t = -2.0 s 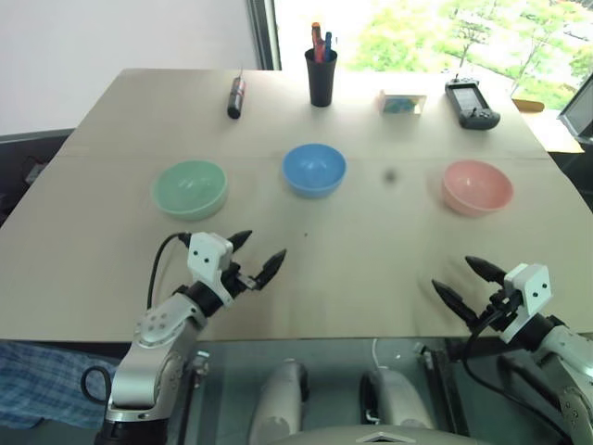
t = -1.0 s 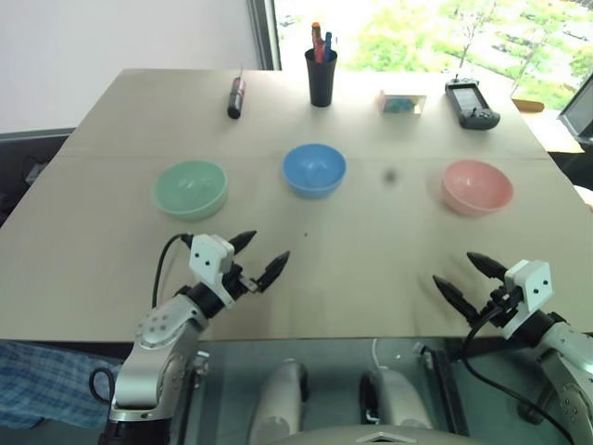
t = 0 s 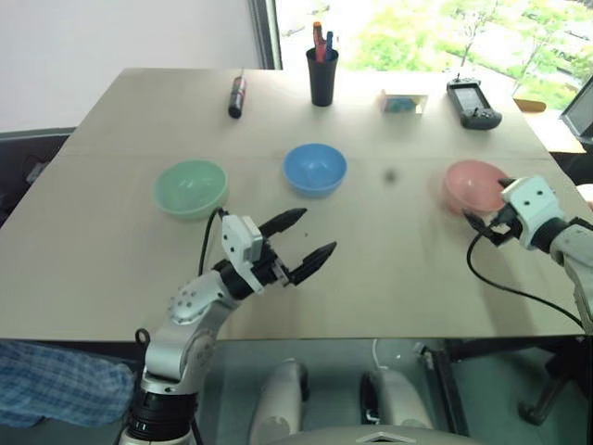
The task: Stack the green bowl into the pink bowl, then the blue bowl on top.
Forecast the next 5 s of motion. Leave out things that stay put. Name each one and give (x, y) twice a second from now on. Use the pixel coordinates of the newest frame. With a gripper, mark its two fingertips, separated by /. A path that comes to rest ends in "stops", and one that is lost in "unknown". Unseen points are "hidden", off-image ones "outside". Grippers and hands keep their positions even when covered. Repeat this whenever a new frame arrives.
pink bowl: (476, 187) (478, 188) (482, 188) (403, 199) (363, 231) stops
green bowl: (190, 189) (190, 189) (190, 189) (190, 189) (190, 189) (190, 189) (190, 189) (190, 189) (192, 188) (200, 184) (208, 181)
left gripper: (307, 209)/(336, 242) (311, 207)/(341, 241) (311, 208)/(342, 242) (311, 209)/(341, 243) (313, 209)/(342, 245) (308, 202)/(337, 236) (292, 192)/(323, 222) (233, 190)/(275, 212) (191, 189)/(236, 206) (207, 190)/(237, 204) (222, 192)/(238, 202)
right gripper: (498, 181)/(463, 212) (472, 201)/(451, 225) (465, 204)/(454, 214) (393, 229)/(388, 240) (359, 252)/(355, 276) (402, 205)/(384, 237) (443, 177)/(415, 213) (430, 194)/(408, 240) (424, 203)/(404, 254) (427, 202)/(406, 253) (429, 201)/(407, 251)

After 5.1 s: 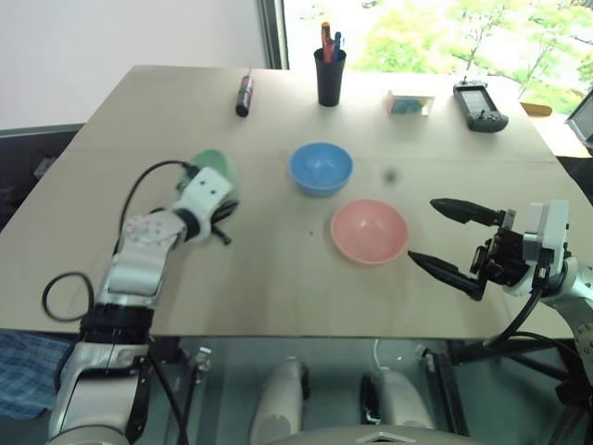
green bowl: (209, 180) (304, 199) (372, 233) (366, 227) stops
blue bowl: (314, 170) (314, 170) (314, 170) (314, 170) (314, 170) (314, 170) (314, 170) (314, 170) (314, 170) (311, 167) (321, 156)
left gripper: (225, 192)/(238, 202) (310, 202)/(311, 222) (372, 221)/(360, 255) (344, 181)/(346, 226) (270, 159)/(296, 191) (258, 159)/(286, 190) (279, 153)/(300, 193) (306, 150)/(316, 191) (315, 165)/(320, 206) (317, 178)/(321, 202) (329, 176)/(333, 188)
right gripper: (430, 201)/(408, 251) (431, 199)/(409, 249) (432, 199)/(410, 248) (432, 191)/(408, 238) (409, 165)/(387, 211) (387, 153)/(369, 197) (416, 169)/(393, 209) (461, 183)/(428, 219) (481, 180)/(442, 214) (483, 182)/(445, 216) (478, 181)/(441, 218)

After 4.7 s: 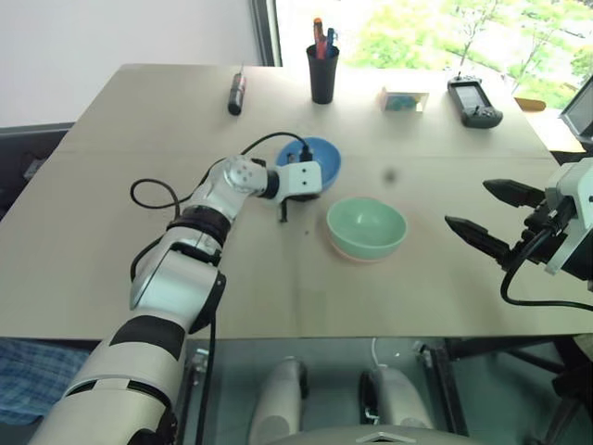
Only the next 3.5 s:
blue bowl: (309, 166) (330, 150) (402, 162) (373, 232) (365, 222) stops
left gripper: (317, 184)/(321, 196) (337, 172)/(341, 183) (383, 191)/(386, 207) (380, 217)/(356, 254) (337, 184)/(341, 229) (303, 193)/(315, 231) (269, 201)/(288, 233) (248, 206)/(272, 235)
right gripper: (483, 183)/(445, 217) (474, 180)/(438, 219) (473, 182)/(437, 221) (473, 182)/(437, 221) (479, 206)/(444, 239) (475, 220)/(445, 256) (471, 234)/(445, 273) (469, 242)/(446, 283)

